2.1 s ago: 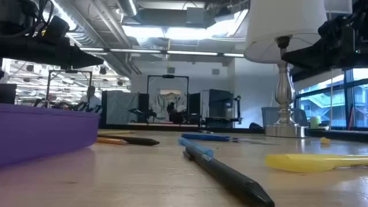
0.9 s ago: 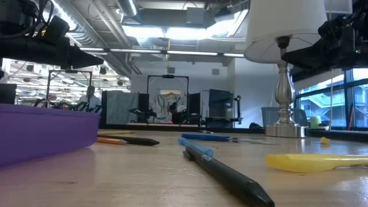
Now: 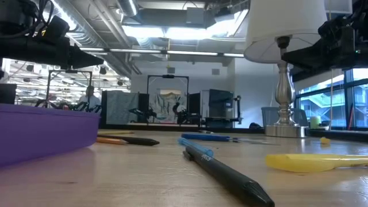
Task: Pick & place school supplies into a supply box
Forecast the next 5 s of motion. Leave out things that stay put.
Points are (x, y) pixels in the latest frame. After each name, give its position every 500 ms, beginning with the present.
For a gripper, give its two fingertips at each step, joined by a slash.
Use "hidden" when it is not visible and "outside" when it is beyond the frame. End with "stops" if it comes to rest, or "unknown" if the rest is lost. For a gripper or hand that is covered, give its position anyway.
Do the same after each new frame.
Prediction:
robot's left gripper: (103, 62)/(103, 62) (103, 62)/(103, 62) (103, 62)/(103, 62) (103, 62)/(103, 62) (103, 62)/(103, 62) (103, 62)/(103, 62) (103, 62)/(103, 62) (103, 62)/(103, 62) (102, 62)/(103, 62) (103, 54)/(104, 50) (121, 72)/(124, 70)

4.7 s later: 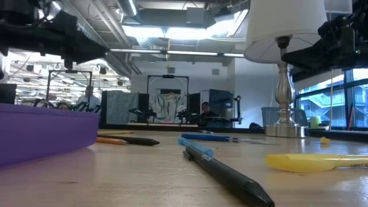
yellow pencil: (109, 133) (109, 133) (109, 133) (109, 133) (109, 133) (109, 133) (109, 133) (109, 133) (109, 133) (107, 132) (102, 132)
robot's left gripper: (107, 56)/(109, 52) (130, 82)/(133, 79) (141, 90)/(143, 88) (137, 94)/(142, 90) (134, 101)/(140, 98) (138, 112)/(144, 111) (133, 115)/(139, 113) (130, 128)/(136, 128) (130, 133)/(136, 133) (129, 134)/(130, 134) (125, 132)/(126, 132)
robot's right gripper: (282, 57)/(281, 58) (280, 61)/(279, 62) (280, 63)/(279, 65) (280, 63)/(279, 65) (280, 63)/(279, 65) (286, 36)/(285, 38) (285, 41)/(284, 43) stops

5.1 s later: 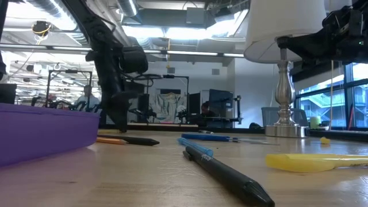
yellow pencil: (101, 132) (103, 127) (104, 119) (94, 95) (66, 77) (34, 72) (29, 109) hidden hidden hidden hidden
robot's left gripper: (125, 129)/(126, 129) (132, 118)/(132, 118) (128, 115)/(128, 115) (135, 89)/(135, 89) (128, 76)/(128, 76) (112, 71)/(112, 71) (88, 114)/(88, 114) (81, 121)/(81, 121) (76, 120)/(81, 120) (98, 72)/(98, 70) (98, 84)/(95, 84)
robot's right gripper: (285, 42)/(284, 44) (285, 42)/(284, 44) (283, 44)/(282, 46) (283, 44)/(282, 46) (282, 53)/(281, 55) (282, 52)/(281, 54) (282, 50)/(281, 51) (282, 50)/(281, 51) (282, 50)/(281, 51) (282, 50)/(281, 52) (282, 56)/(281, 57)

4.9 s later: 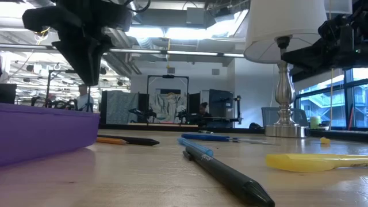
black pen: (128, 140) (128, 140) (128, 140) (128, 140) (128, 140) (128, 140) (128, 140) (128, 140) (128, 140) (133, 138) (140, 137)
robot's left gripper: (95, 85)/(91, 85) (104, 83)/(101, 82) (109, 82)/(105, 80) (72, 97)/(65, 98) (45, 119)/(36, 121) (67, 108)/(64, 108) (69, 108)/(62, 108) (64, 120)/(57, 121) (61, 124)/(54, 125) (60, 132)/(51, 133) (54, 137)/(51, 138)

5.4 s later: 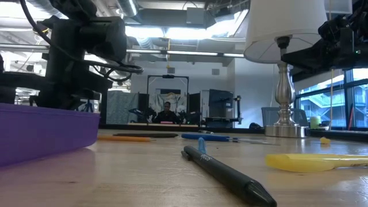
orange pencil: (106, 138) (110, 125) (109, 97) (89, 69) (55, 63) hidden hidden hidden hidden hidden hidden
robot's left gripper: (56, 138)/(56, 138) (65, 126)/(64, 126) (61, 96)/(61, 96) (10, 49)/(10, 48) outside outside outside (101, 30)/(105, 20) (141, 53)/(144, 49) (141, 63)/(148, 52) (136, 89)/(144, 82)

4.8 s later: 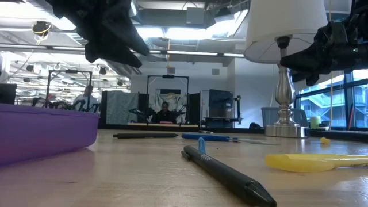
black pen: (145, 136) (145, 136) (145, 136) (143, 132) (133, 114) (122, 96) (116, 86) hidden hidden hidden hidden
robot's left gripper: (141, 66)/(147, 55) (129, 110)/(135, 107) (120, 129)/(124, 129) (117, 142)/(119, 144) (120, 139)/(120, 139) (118, 108)/(118, 107) (28, 62)/(29, 58) outside outside outside (105, 35)/(105, 24)
robot's right gripper: (281, 61)/(280, 63) (281, 61)/(280, 63) (280, 61)/(280, 63) (280, 61)/(280, 63) (280, 61)/(280, 63) (281, 61)/(280, 63) (281, 61)/(280, 63) (281, 61)/(280, 63) (281, 61)/(280, 63) (288, 40)/(286, 42) (283, 65)/(282, 67)

